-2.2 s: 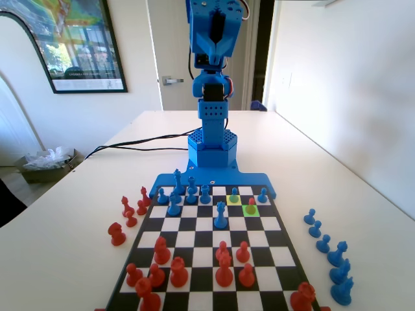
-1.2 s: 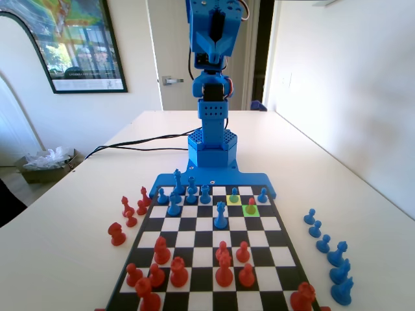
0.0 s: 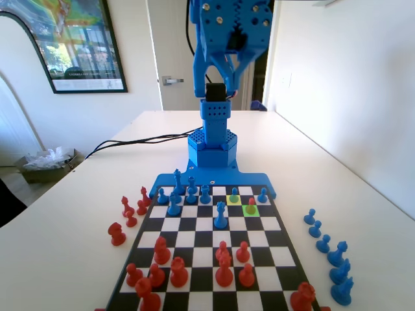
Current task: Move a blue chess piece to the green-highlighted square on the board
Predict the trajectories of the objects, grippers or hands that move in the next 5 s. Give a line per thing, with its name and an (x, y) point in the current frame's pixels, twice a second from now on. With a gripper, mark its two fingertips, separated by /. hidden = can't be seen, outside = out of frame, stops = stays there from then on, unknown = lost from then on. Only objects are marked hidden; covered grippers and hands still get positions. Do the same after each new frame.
red pawn: (251, 207) (251, 207) (251, 207) (251, 207) (251, 207) (251, 207) (251, 207) (251, 207) (250, 206) (231, 192) (177, 160)
gripper: (232, 124)/(232, 124) (247, 163)/(247, 163) (253, 201)/(257, 201) (249, 211)/(256, 210) (246, 214)/(252, 213) (243, 216)/(249, 215) (246, 217)/(252, 216) (243, 219)/(249, 218) (247, 222)/(248, 222) (237, 201)/(239, 201) (158, 169)/(160, 169)

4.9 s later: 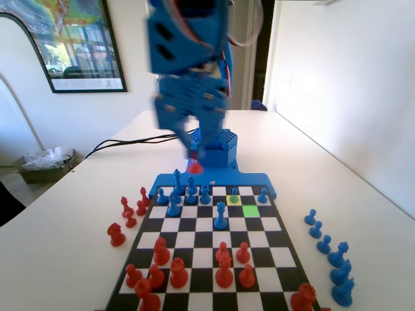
red pawn: (195, 167) (142, 161) (114, 173) (98, 201) (118, 218) (121, 217) stops
gripper: (171, 175)/(174, 175) (133, 153)/(135, 153) (109, 182)/(110, 182) (92, 216)/(93, 217) (119, 229)/(120, 230) (116, 226)/(117, 226) (116, 229)/(117, 229) (116, 226)/(123, 231) (121, 197)/(123, 199) (161, 174)/(161, 174) (202, 172)/(202, 172)

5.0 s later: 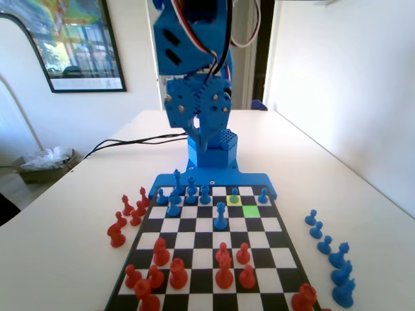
gripper: (202, 172)/(202, 172) (218, 181)/(218, 181) (221, 191)/(221, 191) (213, 200)/(213, 200) (219, 186)/(219, 186) (220, 190)/(220, 190) (227, 189)/(227, 189) (227, 193)/(235, 199) (228, 195)/(235, 200) (230, 203)/(237, 207) (231, 205)/(238, 209)

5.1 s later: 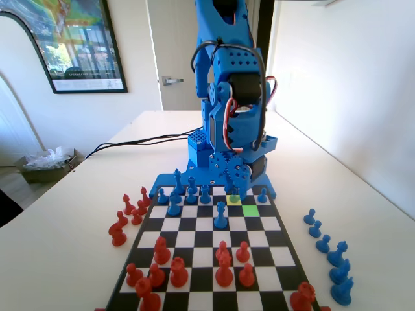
blue pawn: (234, 196) (234, 196) (233, 192) (237, 191) (249, 196) (253, 201) (251, 203) (250, 204) (249, 204) (250, 205) (252, 207)
gripper: (230, 204)/(237, 208) (228, 204)/(233, 207) (229, 203)/(231, 204) (233, 200)/(235, 201) (250, 207)/(251, 208) (248, 212)/(250, 212) (246, 212)/(248, 213) (245, 212)/(247, 212) (241, 213)/(243, 214) (246, 213)/(248, 214) (247, 217)/(249, 217)

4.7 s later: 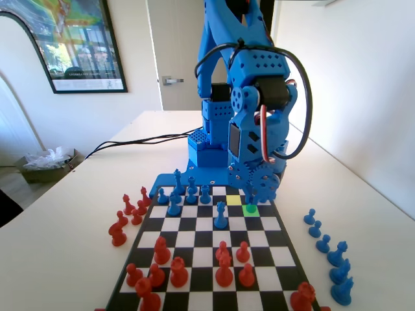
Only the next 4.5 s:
gripper: (247, 214)/(248, 215) (247, 217)/(249, 218) (247, 217)/(251, 219) (242, 214)/(247, 216) (245, 190)/(245, 190) (237, 103)/(237, 103) (218, 87)/(218, 87) (213, 101)/(213, 101) (209, 80)/(213, 80) (209, 80)/(214, 81)

